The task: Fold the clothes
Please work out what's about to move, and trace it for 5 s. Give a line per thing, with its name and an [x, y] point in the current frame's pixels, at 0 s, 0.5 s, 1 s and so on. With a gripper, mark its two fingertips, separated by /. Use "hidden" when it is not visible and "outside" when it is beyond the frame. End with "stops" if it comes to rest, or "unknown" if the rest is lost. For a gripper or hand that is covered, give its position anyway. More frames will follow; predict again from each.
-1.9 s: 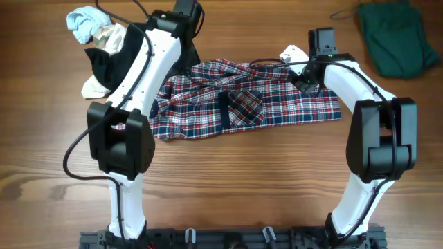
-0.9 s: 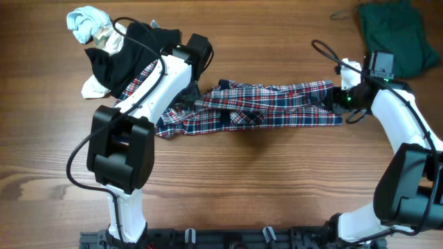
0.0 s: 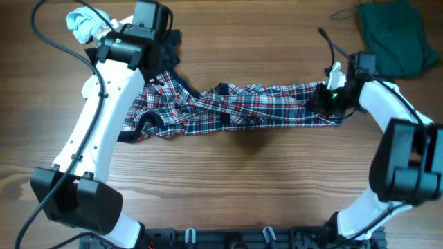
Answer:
red and navy plaid garment: [219, 106] [239, 106] [250, 106] [250, 106] [249, 106] [240, 106] [224, 107] stops
robot's left gripper: [133, 73]/[164, 57] [132, 77]/[165, 60] [137, 93]/[170, 77] [140, 95]/[172, 79] [140, 96]/[172, 79] [127, 93]/[158, 75] [124, 88]/[156, 68] [124, 87]/[156, 67] [131, 93]/[162, 74] [134, 107]/[162, 96] [154, 112]/[173, 108]
robot's right gripper: [307, 106]/[307, 106] [341, 101]/[341, 101] [360, 89]/[369, 96] [364, 89]/[389, 100] [363, 101]/[364, 101] [358, 81]/[359, 82] [275, 94]/[276, 94] [268, 89]/[268, 88] [252, 93]/[255, 92] [252, 87]/[271, 82] [254, 87]/[273, 82]

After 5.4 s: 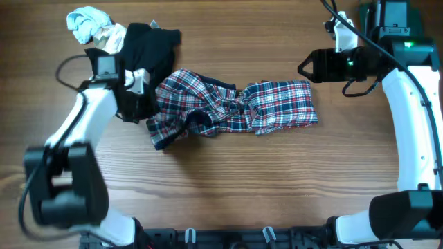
red and navy plaid garment: [227, 109] [240, 105] [248, 102] [248, 100] [251, 99] [269, 97] [267, 98] [269, 95] [353, 27] [391, 9] [400, 23]
robot's left gripper: [161, 112]/[161, 112] [158, 87]/[158, 87] [276, 87]/[276, 87] [255, 66]/[285, 66] [157, 55]/[188, 40] [153, 59]/[184, 43] [154, 64]/[184, 48] [156, 66]/[186, 50] [155, 66]/[185, 50] [153, 68]/[184, 51] [158, 69]/[188, 54]
robot's right gripper: [300, 69]/[320, 68] [296, 77]/[314, 77] [303, 75]/[320, 75] [315, 69]/[332, 71] [267, 95]/[283, 95] [306, 88]/[306, 89] [293, 93]/[315, 100] [297, 90]/[297, 91] outside outside [413, 16]/[408, 48]

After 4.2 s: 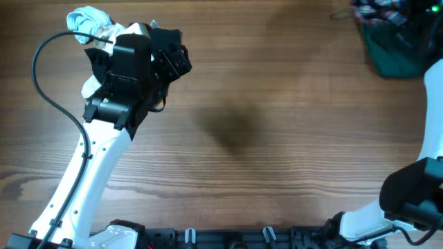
red and navy plaid garment: [386, 0] [395, 14] [403, 29] [406, 35] stops
robot's left gripper: [154, 66]/[184, 50] [154, 69]/[185, 53] [159, 68]/[188, 52] [158, 75]/[188, 59] [158, 75]/[188, 59] [143, 64]/[175, 47] [100, 117]/[129, 107] [118, 132]/[152, 131] stops
robot's right gripper: outside [423, 9]/[422, 10] [424, 47]/[418, 83] [357, 27]/[373, 44] [288, 34]/[314, 38] [289, 34]/[315, 38] [289, 34]/[316, 38] [289, 34]/[316, 38] [289, 34]/[316, 38] [322, 29]/[363, 25] [311, 125]/[352, 113]

